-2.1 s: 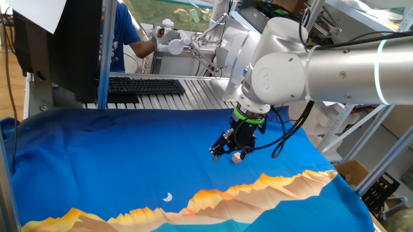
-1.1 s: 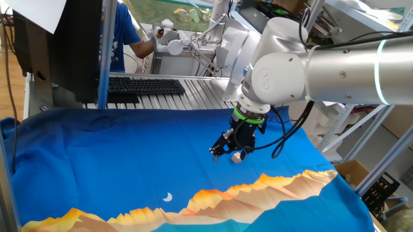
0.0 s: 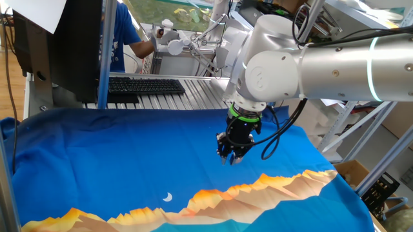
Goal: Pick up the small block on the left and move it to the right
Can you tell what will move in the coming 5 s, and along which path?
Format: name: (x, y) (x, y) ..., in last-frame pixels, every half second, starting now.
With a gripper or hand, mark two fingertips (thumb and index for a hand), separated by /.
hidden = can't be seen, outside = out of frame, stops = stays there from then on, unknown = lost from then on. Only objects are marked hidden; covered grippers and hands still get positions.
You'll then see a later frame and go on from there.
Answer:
black two-finger gripper: (223, 164)/(231, 164) (226, 164)/(228, 164) (226, 164)/(228, 164) (226, 164)/(228, 164) (226, 164)/(228, 164) (225, 160)/(227, 161) (227, 146)/(229, 147) (239, 134)/(241, 135) (245, 130)/(247, 131) stops
operator's hand: (161, 30)/(163, 33) (161, 30)/(163, 33) (161, 30)/(163, 33) (161, 30)/(163, 33) (161, 30)/(163, 33) (161, 28)/(162, 31) (164, 26)/(166, 28) (172, 26)/(174, 29) stops

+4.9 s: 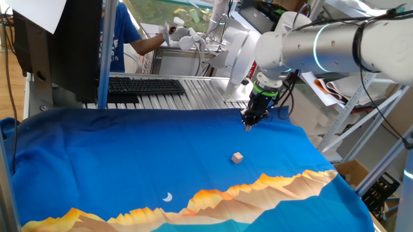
black two-finger gripper: (246, 131)/(248, 131) (246, 131)/(248, 131) (246, 131)/(248, 132) (246, 131)/(248, 131) (247, 133)/(249, 133) (245, 135)/(247, 136) (244, 135)/(246, 136) (241, 137)/(243, 138) (239, 142)/(241, 143) (239, 145)/(240, 146) (238, 147)/(240, 147)
operator's hand: (172, 28)/(174, 30) (172, 28)/(174, 30) (175, 21)/(177, 23) (179, 7)/(182, 10) (180, 5)/(183, 7) (179, 6)/(181, 9) (178, 8)/(181, 10) (177, 10)/(180, 13) (176, 15)/(179, 18) (176, 18)/(179, 21) (176, 20)/(179, 23)

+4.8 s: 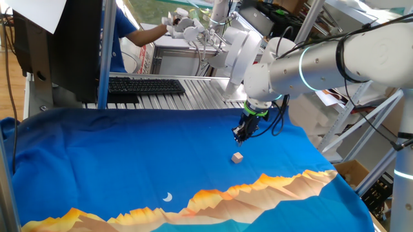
black two-finger gripper: (238, 146)/(240, 146) (238, 148)/(240, 149) (238, 152)/(240, 153) (238, 154)/(240, 154) (238, 154)/(240, 154) (237, 154)/(240, 155) (235, 155)/(240, 156) (235, 156)/(241, 157) (235, 157)/(241, 158) (235, 157)/(241, 158) (236, 154)/(242, 155)

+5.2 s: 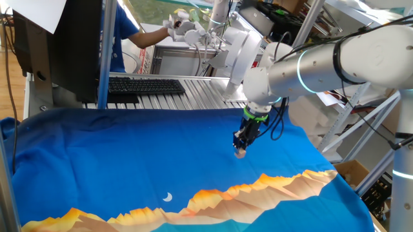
small wooden block: (240, 153) (245, 146) (248, 141) (250, 140) (250, 140) (247, 142) (241, 145) (235, 151) (232, 157) (230, 161) (227, 164)
black two-finger gripper: (237, 152)/(243, 153) (242, 145)/(248, 146) (246, 140)/(252, 141) (247, 139)/(253, 140) (247, 139)/(253, 140) (245, 140)/(250, 142) (238, 143)/(244, 145) (232, 150)/(238, 151) (229, 155)/(238, 156) (227, 154)/(240, 154) (224, 154)/(242, 153)
operator's hand: (177, 22)/(180, 24) (181, 15)/(183, 18) (183, 12)/(185, 15) (187, 10)/(189, 13) (189, 12)/(191, 14) (186, 13)/(189, 15) (180, 13)/(183, 16) (175, 13)/(177, 16) stops

